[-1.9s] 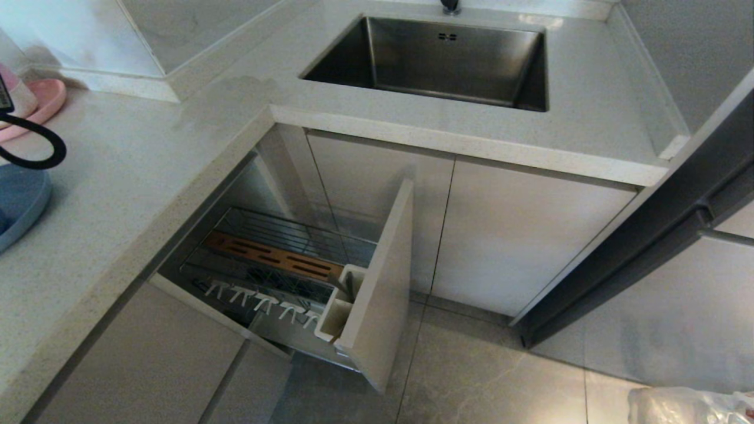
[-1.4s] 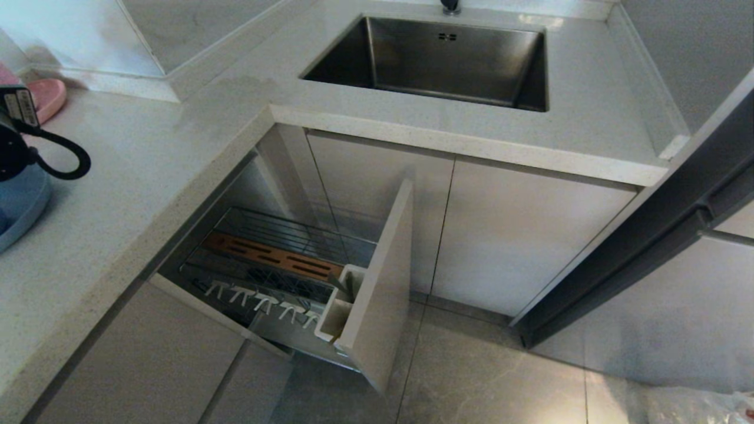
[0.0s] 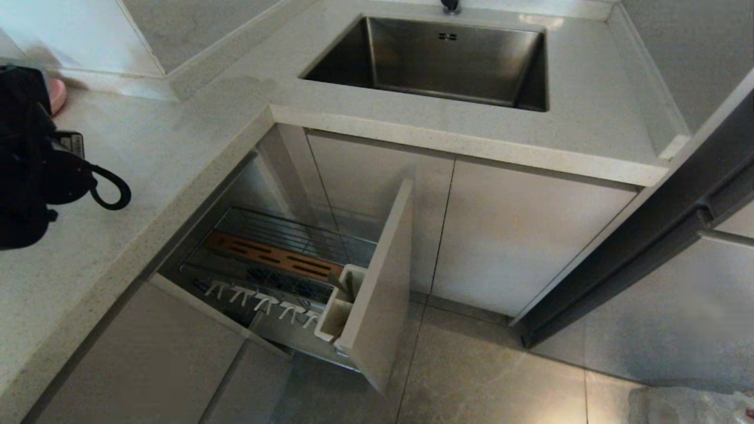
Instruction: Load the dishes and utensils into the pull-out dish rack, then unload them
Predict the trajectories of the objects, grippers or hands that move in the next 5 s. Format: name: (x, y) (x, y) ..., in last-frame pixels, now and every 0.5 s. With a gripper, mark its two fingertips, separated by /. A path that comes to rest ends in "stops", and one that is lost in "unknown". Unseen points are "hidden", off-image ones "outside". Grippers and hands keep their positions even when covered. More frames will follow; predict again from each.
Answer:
robot's left gripper: (4, 136)/(7, 137) outside outside outside outside outside outside/(4, 143) outside/(18, 135) outside outside (13, 54)/(15, 53)

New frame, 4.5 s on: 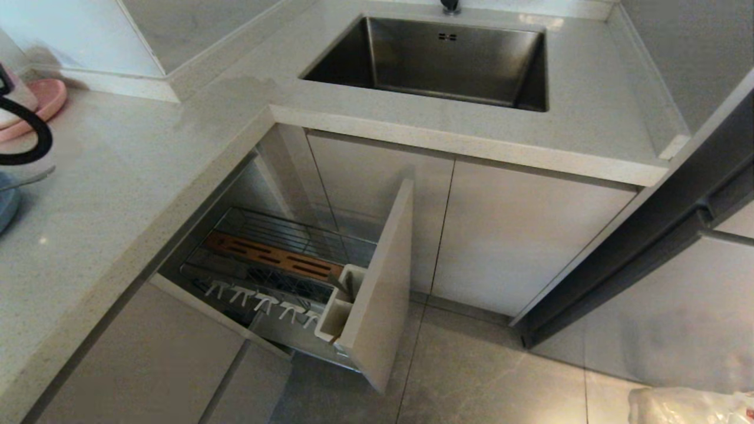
robot's left gripper: outside (22, 56)/(24, 55) (210, 186)/(212, 185) (264, 257)/(265, 256) (294, 291)/(295, 291) (310, 308)/(311, 307) (323, 317)/(325, 316) (327, 325)/(328, 324) (325, 328)/(326, 327) (329, 319)/(330, 318) (323, 322)/(334, 316)

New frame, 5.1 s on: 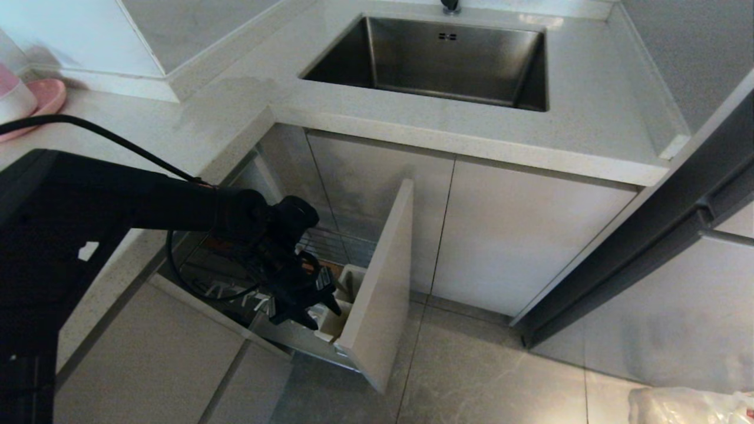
robot's left gripper: (318, 324)/(338, 313) (307, 335)/(347, 314) (295, 351)/(345, 331) (286, 360)/(340, 344) (282, 360)/(338, 346) (281, 366)/(337, 356) (290, 363)/(345, 355) (283, 361)/(338, 355) (280, 366)/(336, 360) stops

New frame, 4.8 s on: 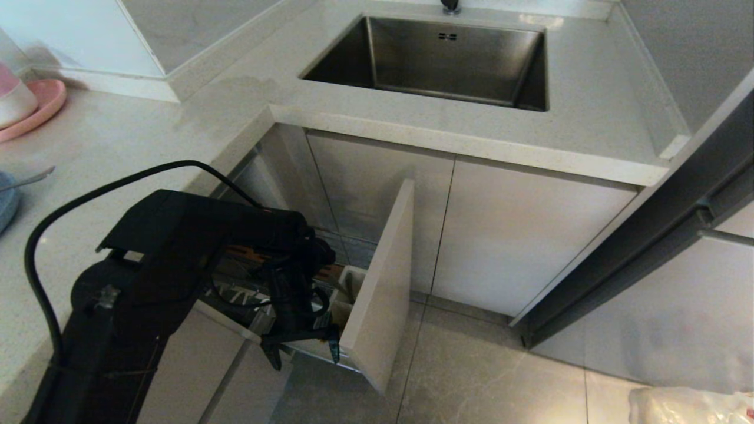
light wooden chopstick: (323, 330) (321, 329) (320, 328) (318, 327) (313, 321) (308, 315) (300, 307) (283, 291) (240, 255) (157, 187) (74, 120)
robot's left gripper: (281, 367)/(336, 361) (289, 363)/(317, 361) (299, 362)/(309, 362) (296, 354)/(306, 353) (294, 343)/(299, 342) (289, 334)/(293, 334) (278, 328)/(283, 328) (265, 314)/(270, 313) (230, 301)/(236, 300) (153, 258)/(159, 257) (32, 174)/(39, 172)

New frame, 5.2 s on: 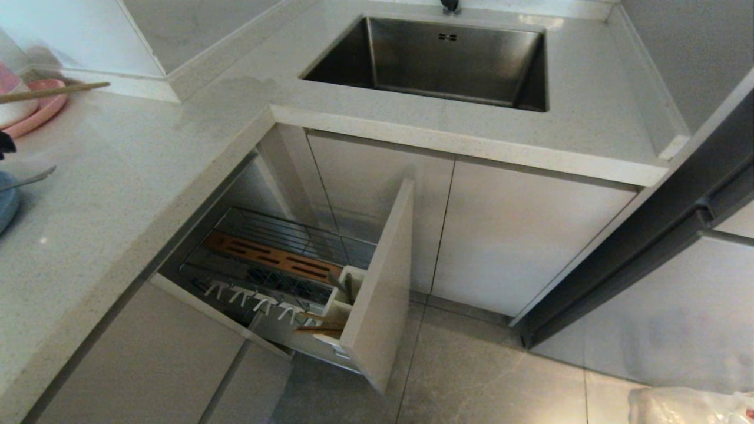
light wooden chopstick: (41, 93) hidden hidden hidden hidden hidden hidden (63, 162) (64, 164) (64, 164) hidden
robot's left gripper: outside/(1, 141) outside (35, 136)/(41, 133) (68, 158)/(73, 156) (72, 165)/(78, 164) (69, 171)/(74, 169) (68, 175)/(74, 173) (52, 179)/(87, 169) (18, 171)/(85, 151) outside/(31, 109) (51, 113)/(53, 112)

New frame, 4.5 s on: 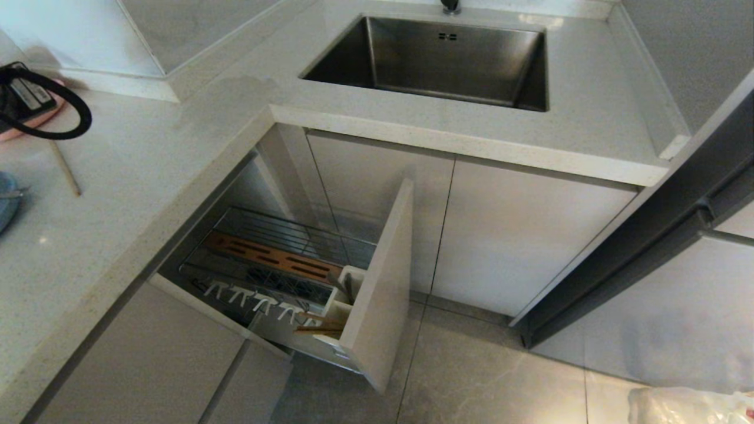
robot's left gripper: outside/(26, 107) (62, 116)/(63, 115) (178, 183)/(180, 182) (246, 270)/(248, 269) (278, 305)/(279, 304) (280, 313)/(308, 301) (280, 332)/(326, 312) (284, 347)/(335, 325) (282, 357)/(337, 334) (280, 364)/(336, 336) (283, 367)/(336, 335)

